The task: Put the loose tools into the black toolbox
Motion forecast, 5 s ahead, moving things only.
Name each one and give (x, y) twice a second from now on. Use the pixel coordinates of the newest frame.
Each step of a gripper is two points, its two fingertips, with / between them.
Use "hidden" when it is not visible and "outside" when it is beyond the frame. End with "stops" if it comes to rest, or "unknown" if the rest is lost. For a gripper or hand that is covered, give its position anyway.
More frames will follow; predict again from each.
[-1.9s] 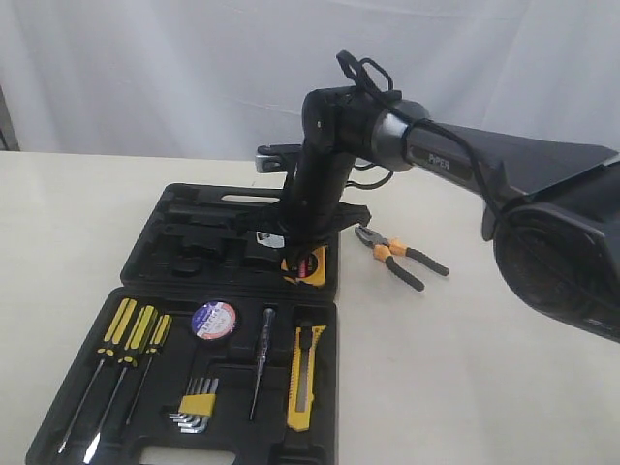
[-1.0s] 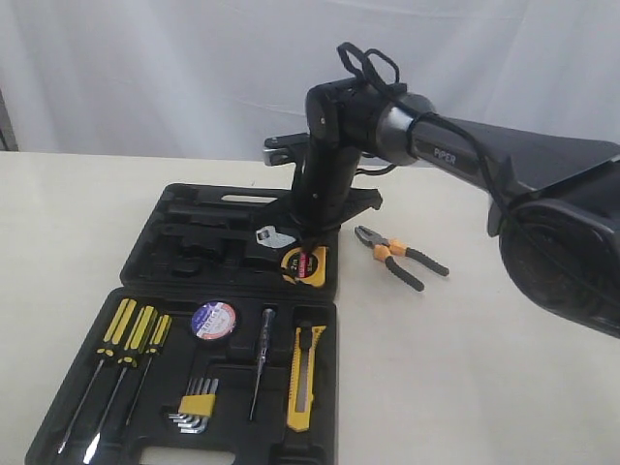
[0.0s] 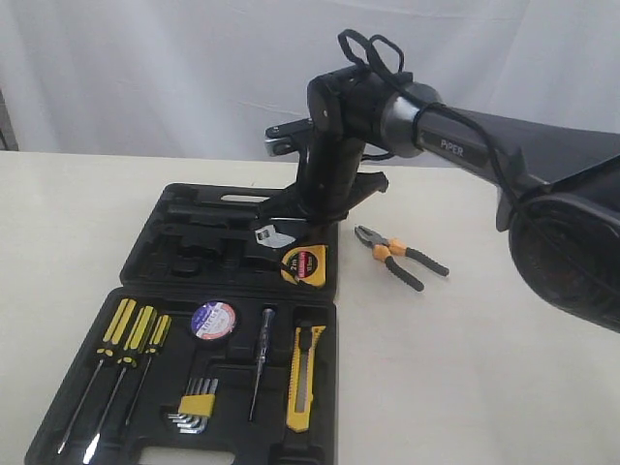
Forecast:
orange and black pliers: (398, 256) (398, 256) (398, 256) (398, 256) (398, 256) (398, 256) (398, 256) (398, 256) (398, 256) (398, 256) (380, 256)
robot's right gripper: (315, 232)/(315, 232) (317, 253)/(317, 253) (300, 261)/(300, 261) (296, 237)/(296, 237) (407, 180)/(407, 180) (419, 176)/(419, 176) (437, 211)/(437, 211) (441, 220)/(441, 220) (427, 242)/(427, 242) (438, 250)/(438, 250) (403, 271)/(403, 271)

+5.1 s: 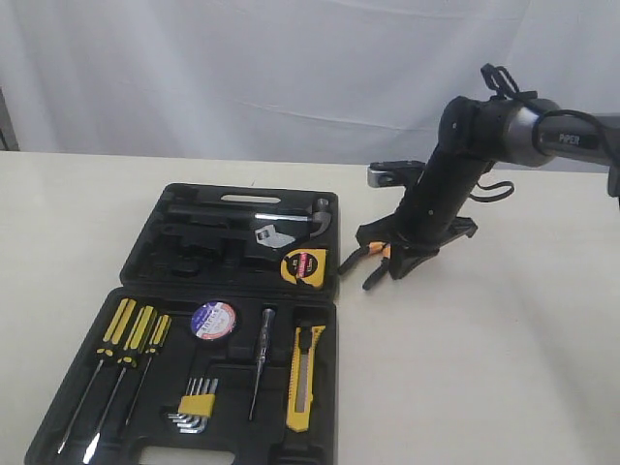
robot's right gripper: (395, 271)/(395, 271) (404, 239)/(404, 239) (453, 155)/(453, 155) (444, 126)/(444, 126) (443, 126)/(443, 126) (430, 90)/(430, 90) (387, 122)/(387, 122) (369, 173)/(369, 173) (390, 184)/(409, 216) (370, 209)/(395, 247) (360, 217)/(391, 256)

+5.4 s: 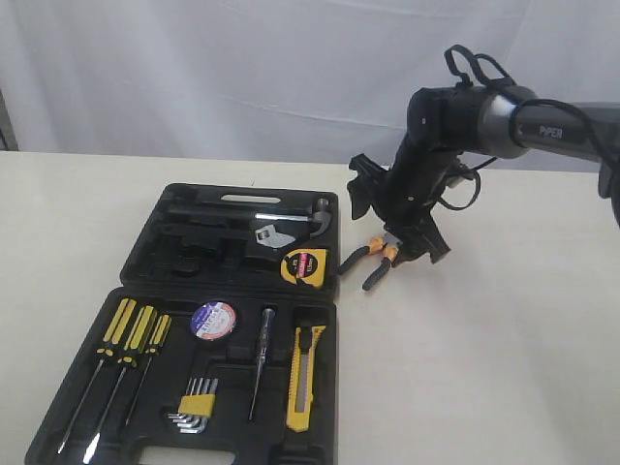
robot's right gripper: (360, 217)/(397, 260) (363, 246)/(405, 295) (362, 250)/(401, 298) (364, 247)/(399, 295) (369, 236)/(401, 285) (364, 245)/(396, 292) (369, 255)/(393, 292) (376, 221)/(396, 257) (360, 225)/(360, 225) (398, 202)/(409, 214) (363, 213)/(404, 255)

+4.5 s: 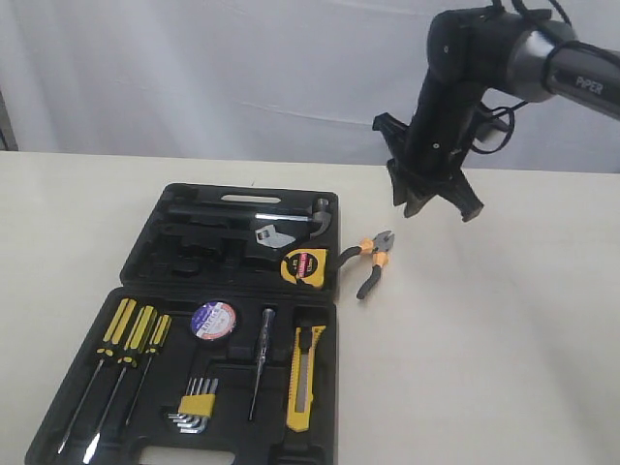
orange and black pliers: (369, 260) (369, 260) (369, 260) (355, 258) (352, 264) (333, 245) (235, 237) (158, 231) (132, 236) (130, 240) (123, 225)
robot's right gripper: (398, 202)/(409, 214) (363, 213)/(404, 255) (353, 228)/(390, 272) (345, 238)/(367, 272) (347, 246)/(367, 279) (373, 211)/(394, 240) (276, 212)/(283, 248) (174, 196)/(174, 240) (159, 208)/(158, 250) (157, 216)/(153, 257) (157, 207)/(139, 244)

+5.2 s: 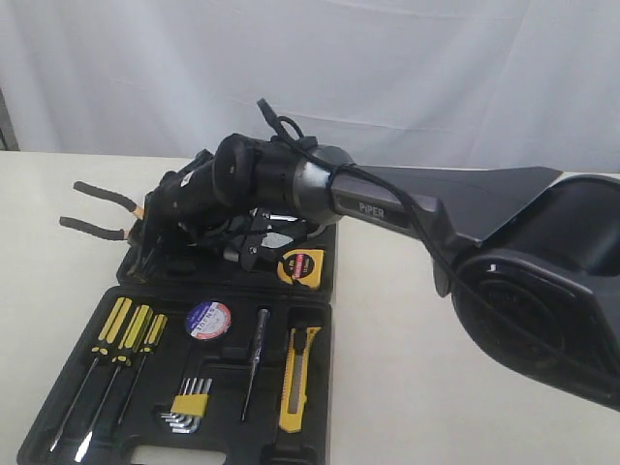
orange and black pliers: (119, 217) (179, 236) (169, 233) (166, 237) (176, 248) (187, 258) (194, 264) stops
robot's right gripper: (153, 207)/(132, 242) (207, 222)/(194, 257) (201, 221)/(185, 254) (199, 225)/(181, 258) (201, 231)/(184, 264) (207, 208)/(188, 251) (175, 208)/(172, 258) (170, 205)/(170, 205) (182, 240)/(182, 240) (198, 266)/(198, 266) (212, 254)/(212, 254)

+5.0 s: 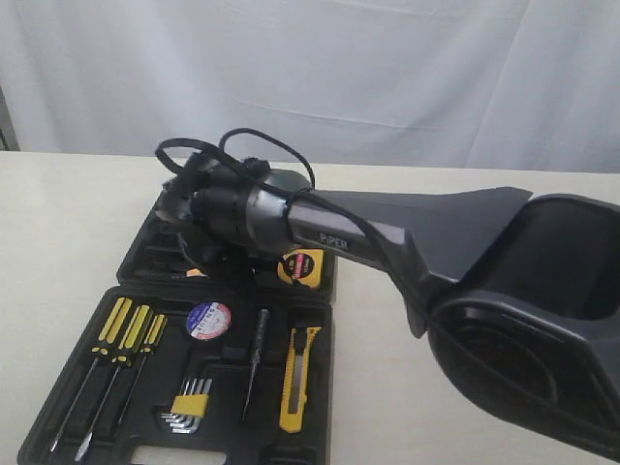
robot's right gripper: (212, 254)/(212, 254) (121, 162)/(121, 162) (101, 136)/(102, 136) (172, 186)/(172, 186) (118, 179)/(118, 179) (100, 194)/(101, 194) (104, 271)/(104, 270) outside/(137, 460) outside/(145, 447) outside/(162, 438) outside/(171, 421)

